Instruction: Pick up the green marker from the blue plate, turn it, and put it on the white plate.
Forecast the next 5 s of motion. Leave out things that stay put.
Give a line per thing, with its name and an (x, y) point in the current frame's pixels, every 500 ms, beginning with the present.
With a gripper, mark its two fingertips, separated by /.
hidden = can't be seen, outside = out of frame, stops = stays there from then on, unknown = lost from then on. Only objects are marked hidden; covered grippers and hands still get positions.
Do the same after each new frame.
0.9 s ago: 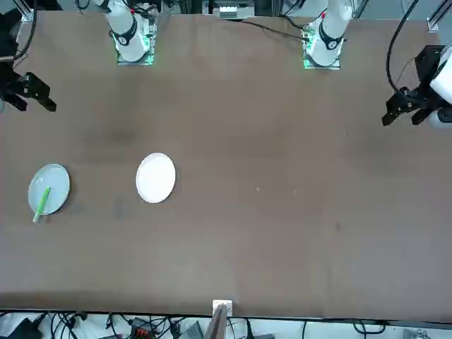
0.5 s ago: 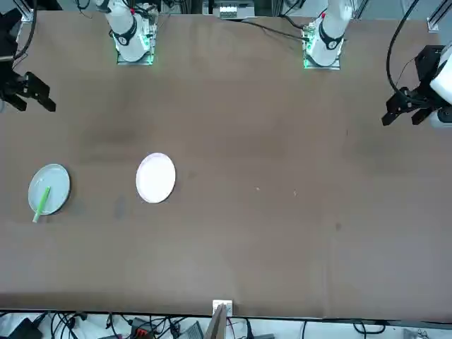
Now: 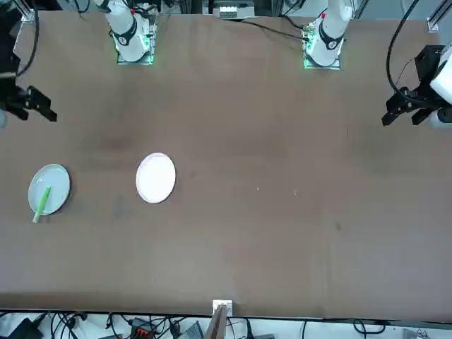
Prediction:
green marker: (42, 205) (42, 205) (42, 205) (42, 205) (42, 205) (42, 205) (42, 205) (42, 205) (49, 198) (55, 192) (81, 189)
left gripper: (55, 120)/(26, 119) (42, 160)/(14, 158) (37, 180)/(12, 180) (43, 193)/(22, 192) (49, 198)/(30, 197) (54, 202)/(37, 201) (52, 203)/(39, 201) (49, 203)/(41, 202) (56, 198)/(48, 196) (62, 192)/(55, 190) (88, 190)/(81, 188)

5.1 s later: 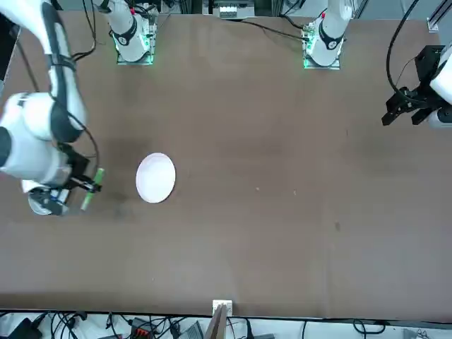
green marker: (93, 189) (127, 189) (141, 189) (150, 185) (156, 182) stops
left gripper: (99, 190)/(92, 189) (131, 194)/(127, 191) (143, 197)/(140, 193) (152, 194)/(150, 190) (157, 192)/(155, 187) (157, 193)/(156, 186) (155, 199)/(152, 186) (139, 201)/(133, 188) (107, 196)/(95, 186) (78, 185)/(62, 178) (61, 170)/(42, 164)

